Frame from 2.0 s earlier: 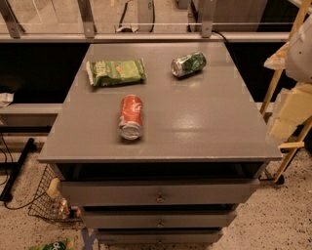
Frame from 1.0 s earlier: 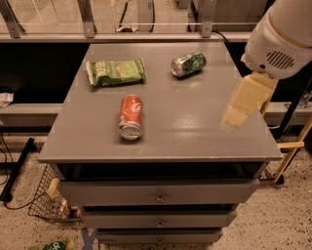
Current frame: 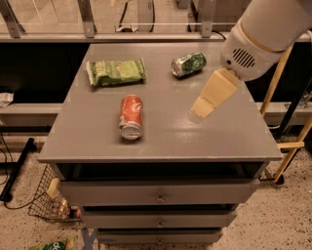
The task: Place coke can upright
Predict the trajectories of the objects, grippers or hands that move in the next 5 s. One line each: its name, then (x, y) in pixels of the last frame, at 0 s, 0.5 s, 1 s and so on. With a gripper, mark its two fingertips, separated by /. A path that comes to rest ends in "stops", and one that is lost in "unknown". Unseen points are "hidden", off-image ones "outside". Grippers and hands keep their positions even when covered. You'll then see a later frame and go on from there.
robot gripper: (194, 120)/(228, 71) (170, 102)/(210, 70) (147, 85)/(195, 74) (136, 93)/(191, 92) (125, 100)/(183, 101) (113, 102)/(175, 101) (100, 103)/(164, 97) (93, 103)/(156, 96) (94, 108)/(156, 100) (102, 115)/(156, 107) (118, 121)/(148, 115)

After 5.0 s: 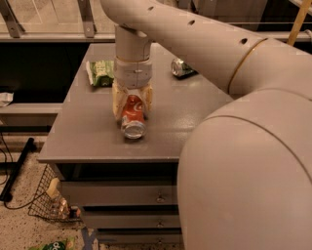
red coke can: (133, 117) (135, 110) (138, 102) (139, 92) (137, 88) (134, 83) (129, 80) (126, 87) (122, 83) stops
robot gripper: (118, 121)/(148, 115) (120, 113)/(147, 106) (123, 104)/(148, 95) (123, 94)/(144, 84) (122, 90)/(141, 81) (118, 86)/(136, 76) (113, 82)/(130, 72) (111, 89)/(125, 78) (108, 85)/(119, 75) stops

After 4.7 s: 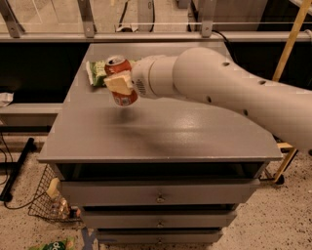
red coke can: (121, 81) (121, 84) (121, 86) (122, 88) stops
robot gripper: (106, 83)/(117, 73) (106, 86)/(118, 75) (106, 88)/(118, 77) (107, 89)/(119, 79) (108, 91)/(119, 81) (108, 91)/(119, 81) (109, 92)/(120, 81) (109, 92)/(120, 81) (109, 93)/(121, 80) (110, 96)/(126, 76) (111, 98)/(132, 71)

